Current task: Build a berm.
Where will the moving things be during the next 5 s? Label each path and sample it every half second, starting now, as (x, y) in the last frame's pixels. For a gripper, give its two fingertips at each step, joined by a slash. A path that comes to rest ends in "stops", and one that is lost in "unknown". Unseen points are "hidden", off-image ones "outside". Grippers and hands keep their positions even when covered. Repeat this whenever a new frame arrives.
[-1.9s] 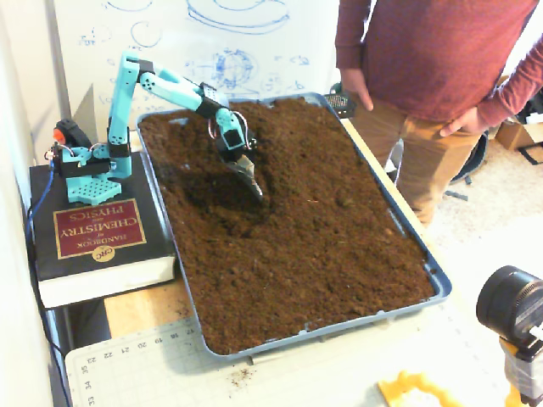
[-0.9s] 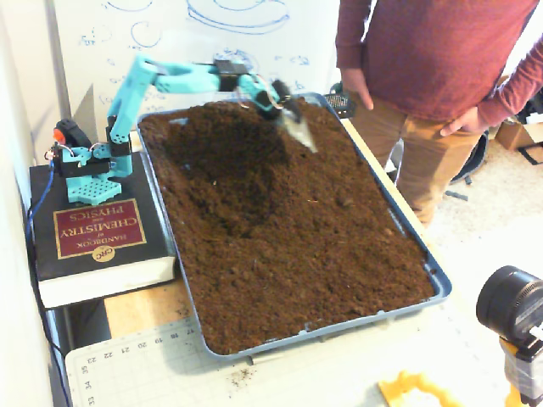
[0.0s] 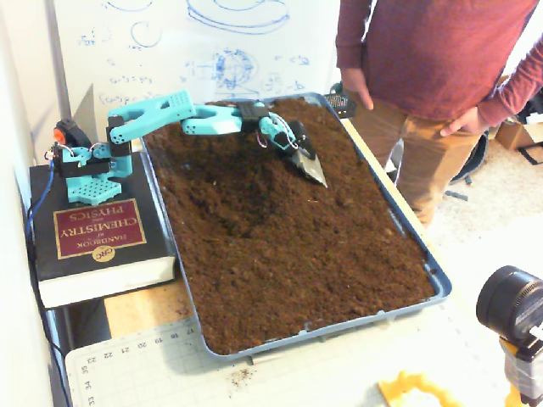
gripper with scoop blade: (322, 185)/(326, 183) (318, 185)/(322, 183) (309, 183)/(313, 181) (301, 181)/(304, 179) (298, 164)/(301, 162) (304, 143)/(308, 142) (307, 150)/(311, 148) (300, 155)/(304, 154) (292, 159)/(295, 158) (284, 158)/(287, 156) (290, 160)/(294, 158)

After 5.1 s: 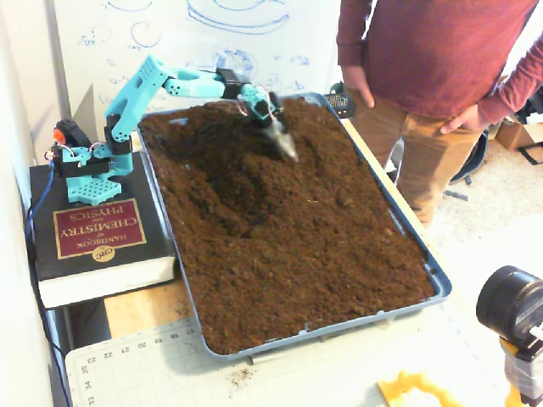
gripper with scoop blade: (294, 160)/(297, 159) (308, 139)/(311, 137) (291, 144)/(295, 143) (289, 145)/(293, 144) (277, 147)/(280, 145) (271, 147)/(274, 145) (275, 153)/(279, 151) (296, 169)/(299, 168) (306, 185)/(309, 183) (304, 185)/(308, 184) (289, 180)/(292, 179)

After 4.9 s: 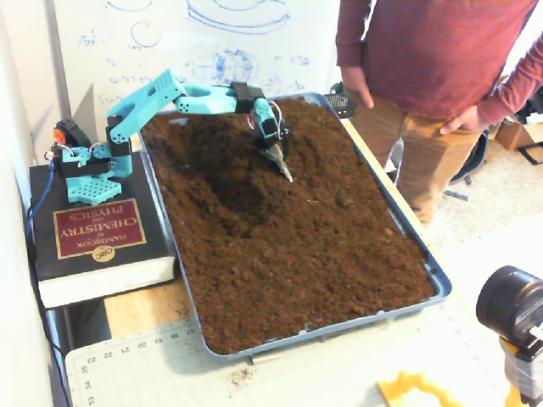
gripper with scoop blade: (289, 181)/(293, 179) (287, 180)/(290, 178) (288, 163)/(291, 161) (288, 162)/(291, 160) (287, 163)/(291, 161) (278, 158)/(281, 157) (275, 157)/(278, 156) (270, 144)/(273, 142) (270, 139)/(274, 137) (275, 145)/(279, 143) (277, 148)/(280, 146)

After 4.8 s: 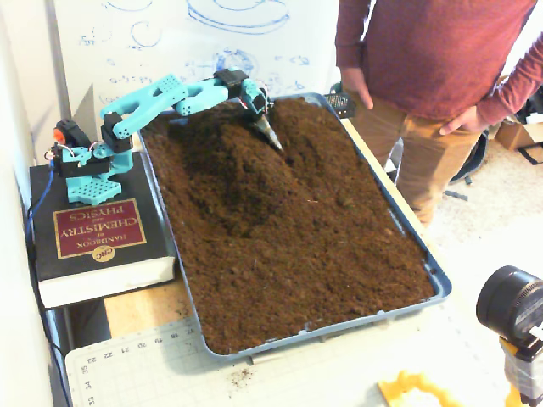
gripper with scoop blade: (278, 148)/(282, 147) (275, 147)/(279, 145) (272, 145)/(276, 143) (279, 146)/(282, 144) (316, 176)/(320, 175) (322, 200)/(325, 198) (308, 203)/(312, 201) (297, 201)/(301, 199) (298, 197)/(301, 195) (306, 187)/(310, 185) (315, 177)/(318, 176)

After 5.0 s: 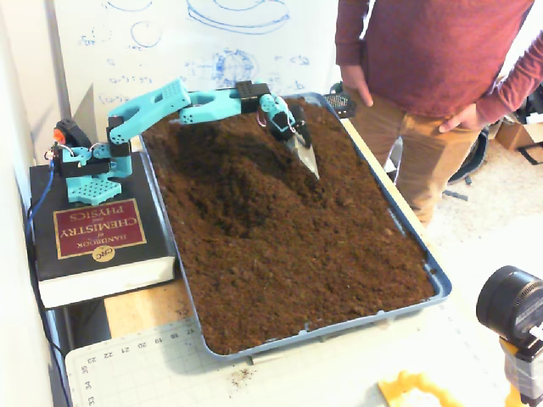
gripper with scoop blade: (315, 177)/(318, 176) (291, 172)/(295, 170) (274, 168)/(278, 166) (270, 165)/(273, 163) (256, 154)/(260, 152) (230, 138)/(234, 137) (208, 167)/(212, 165) (197, 193)/(202, 191) (199, 203)/(204, 202) (207, 205)/(212, 204) (210, 207)/(215, 205)

